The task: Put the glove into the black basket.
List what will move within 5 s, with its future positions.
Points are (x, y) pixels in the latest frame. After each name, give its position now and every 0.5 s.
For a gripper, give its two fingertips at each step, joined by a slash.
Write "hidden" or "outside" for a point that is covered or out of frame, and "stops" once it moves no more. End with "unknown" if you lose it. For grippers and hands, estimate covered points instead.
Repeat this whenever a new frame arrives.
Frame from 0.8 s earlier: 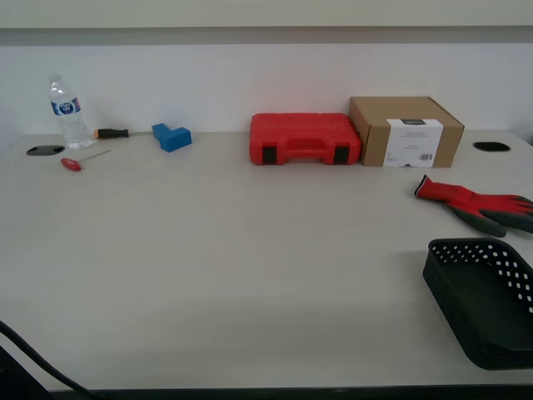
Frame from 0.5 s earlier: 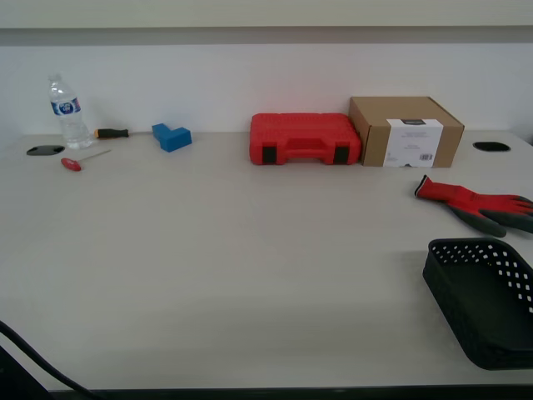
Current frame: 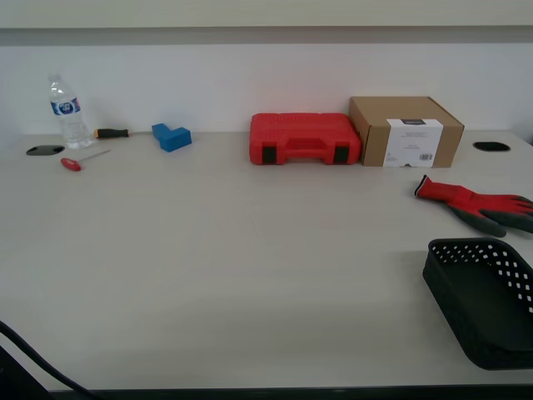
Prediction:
red and black work glove: (481, 205) (481, 205) (481, 205) (481, 205) (481, 205) (482, 205) (484, 203) (488, 192) (489, 172) (497, 207) (491, 262)
black robot gripper: outside outside outside outside (476, 148)/(486, 157) (473, 176)/(491, 182) (474, 202)/(492, 204) (480, 193)/(489, 193) (485, 171)/(494, 171) (504, 209)/(513, 208) (506, 237)/(523, 237)

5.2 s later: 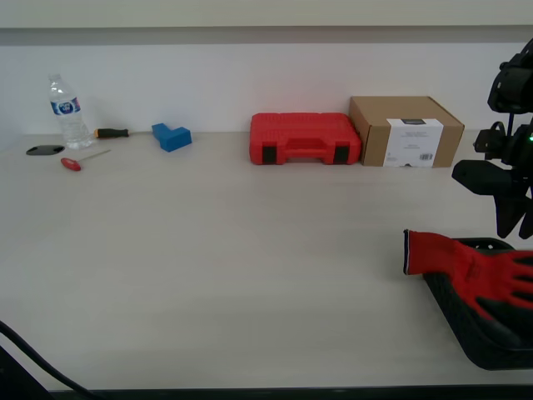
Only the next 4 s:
black robot gripper: (501, 238)/(523, 238) (491, 229)/(516, 230) (486, 194)/(511, 195) (481, 160)/(506, 160) (479, 147)/(504, 147) stops

